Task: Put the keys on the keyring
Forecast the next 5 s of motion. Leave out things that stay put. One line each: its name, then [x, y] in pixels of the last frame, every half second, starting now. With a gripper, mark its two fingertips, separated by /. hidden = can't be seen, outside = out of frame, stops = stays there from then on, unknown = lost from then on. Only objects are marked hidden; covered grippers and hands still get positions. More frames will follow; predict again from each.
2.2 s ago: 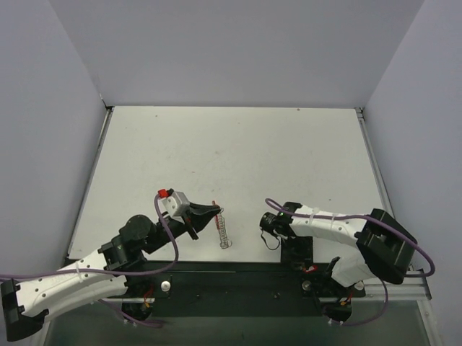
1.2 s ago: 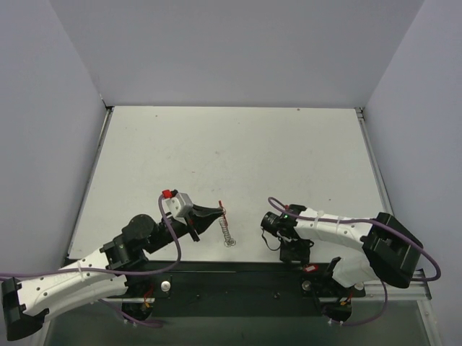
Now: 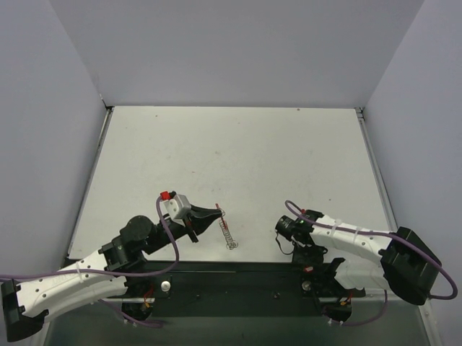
metal keyring holder with red handle: [225, 226] [225, 226] [224, 226] [226, 226] [225, 226] [230, 224] [237, 222] [246, 217] [250, 206] [249, 201] [243, 208]
robot's left gripper: [221, 212]/[221, 212] [222, 212]/[222, 212] [222, 212]/[222, 212] [222, 210]/[222, 210] [223, 210]/[223, 210] [233, 211]/[233, 211] [237, 206]/[237, 206] [247, 203]/[247, 203] [252, 180]/[252, 180] [249, 181]/[249, 181] [240, 187]/[240, 187]
robot's right gripper: [304, 267]/[312, 269] [304, 267]/[311, 268] [301, 270]/[306, 270] [299, 268]/[299, 268] [298, 198]/[325, 200] [316, 186]/[341, 189] [309, 193]/[333, 194] [315, 179]/[339, 184] [312, 181]/[336, 185] [315, 120]/[340, 117] [319, 214]/[337, 202]

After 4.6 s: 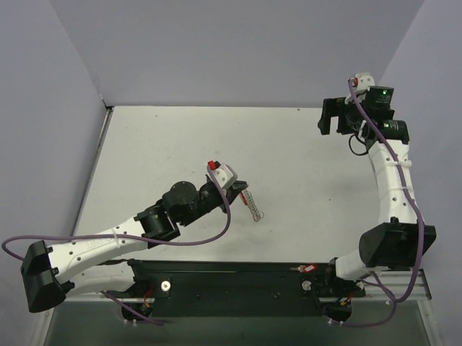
metal keyring holder with red handle: [250, 203] [240, 210] [239, 210] [230, 213] [222, 215] [220, 214] [220, 210] stops
robot's left gripper: [246, 183]/[246, 183] [239, 189]/[239, 189] [240, 191]/[240, 191] [239, 189]/[239, 189] [232, 187]/[232, 187] [231, 180]/[246, 187] [282, 217]/[297, 225] [287, 265]/[300, 271] [285, 269]/[298, 275] [289, 266]/[297, 269] [299, 264]/[311, 267]
robot's right gripper: [318, 124]/[344, 120] [323, 233]/[340, 219] [310, 216]/[329, 204] [300, 199]/[317, 196] [300, 187]/[316, 182] [305, 174]/[321, 166] [337, 151]/[360, 152] [354, 160]/[374, 168] stops

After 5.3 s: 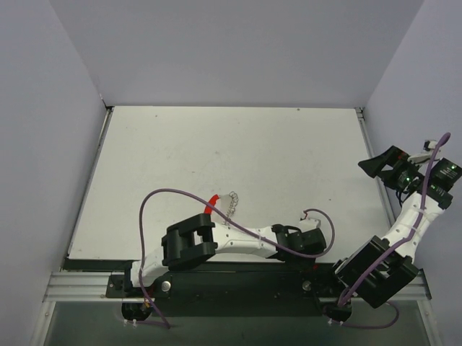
key with red tag: [309, 268] hidden [322, 270] [322, 270] [322, 270] [322, 270] [312, 268] [293, 267] [284, 267] stops
robot's left gripper: [298, 266]/[310, 270] [309, 268]/[314, 269] [290, 268]/[290, 268] [297, 258]/[300, 258] [311, 259]/[319, 263] [332, 268]/[332, 268] [318, 267]/[318, 267] [275, 265]/[275, 265] [269, 248]/[277, 252] [274, 266]/[283, 270] [277, 267]/[286, 271]
robot's right gripper: [359, 163]/[376, 172] [365, 164]/[380, 172] [373, 164]/[385, 174] [367, 174]/[382, 181] [364, 188]/[379, 198] [379, 187]/[392, 199] [381, 186]/[394, 199] [381, 186]/[394, 198] [373, 188]/[386, 199] [372, 190]/[384, 200] [370, 191]/[383, 200]

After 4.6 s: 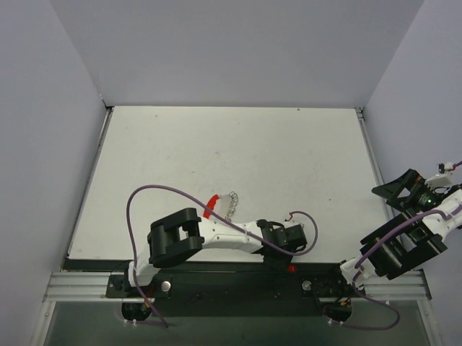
robot's left gripper: [275, 268]/[284, 272] [277, 266]/[286, 269] [274, 267]/[280, 269] [277, 268]/[281, 269] [278, 268]/[278, 268] [280, 247]/[280, 247] [266, 219]/[267, 219] [269, 265]/[282, 270] [274, 268]/[287, 270] [278, 267]/[287, 269] [279, 266]/[279, 266]
robot's right gripper: [372, 190]/[384, 200] [370, 191]/[383, 201] [369, 193]/[380, 202] [369, 196]/[379, 201] [369, 197]/[381, 200] [363, 198]/[379, 198] [335, 198]/[353, 187] [331, 201]/[349, 191] [327, 207]/[346, 194] stops

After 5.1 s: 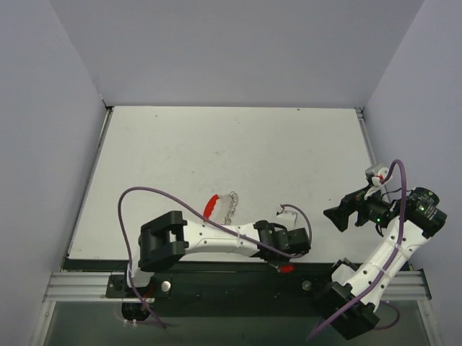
robot's left gripper: [280, 260]/[280, 260] [272, 263]/[282, 266] [272, 269]/[284, 272] [272, 269]/[287, 272] [267, 267]/[280, 267] [271, 267]/[284, 267] [282, 268]/[282, 268] [287, 260]/[287, 260] [281, 258]/[296, 260] [271, 267]/[290, 270] [276, 268]/[292, 270]
robot's right gripper: [325, 209]/[345, 194] [326, 208]/[345, 194] [326, 208]/[345, 194] [325, 208]/[345, 194] [324, 209]/[344, 194] [324, 210]/[344, 194] [324, 209]/[344, 194] [327, 204]/[347, 189] [330, 197]/[350, 184] [329, 196]/[348, 183] [331, 193]/[349, 181]

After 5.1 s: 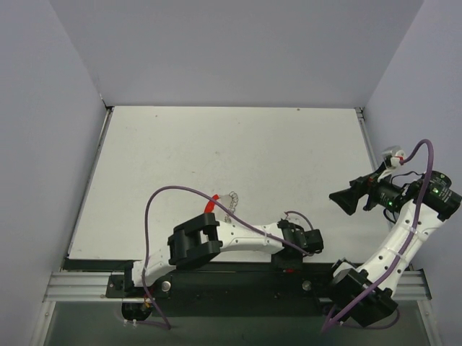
key with red tag: [288, 270] [292, 269] [291, 268] [291, 268] [291, 268] [291, 268] [291, 268] hidden hidden [255, 267] [255, 267]
robot's left gripper: [277, 269]/[292, 270] [285, 268]/[285, 268] [275, 259]/[275, 259] [267, 232]/[267, 232] [247, 237]/[253, 239] [301, 257]/[301, 257] [306, 270]/[306, 270] [304, 266]/[304, 266] [265, 266]/[265, 266] [248, 235]/[261, 243] [237, 265]/[251, 269]
robot's right gripper: [331, 193]/[349, 180] [331, 193]/[349, 180] [332, 191]/[350, 178] [330, 186]/[348, 173] [311, 203]/[326, 194] [332, 184]/[348, 184] [342, 179]/[359, 179] [344, 178]/[360, 175] [344, 177]/[360, 174] [330, 186]/[344, 181] [322, 194]/[334, 189]

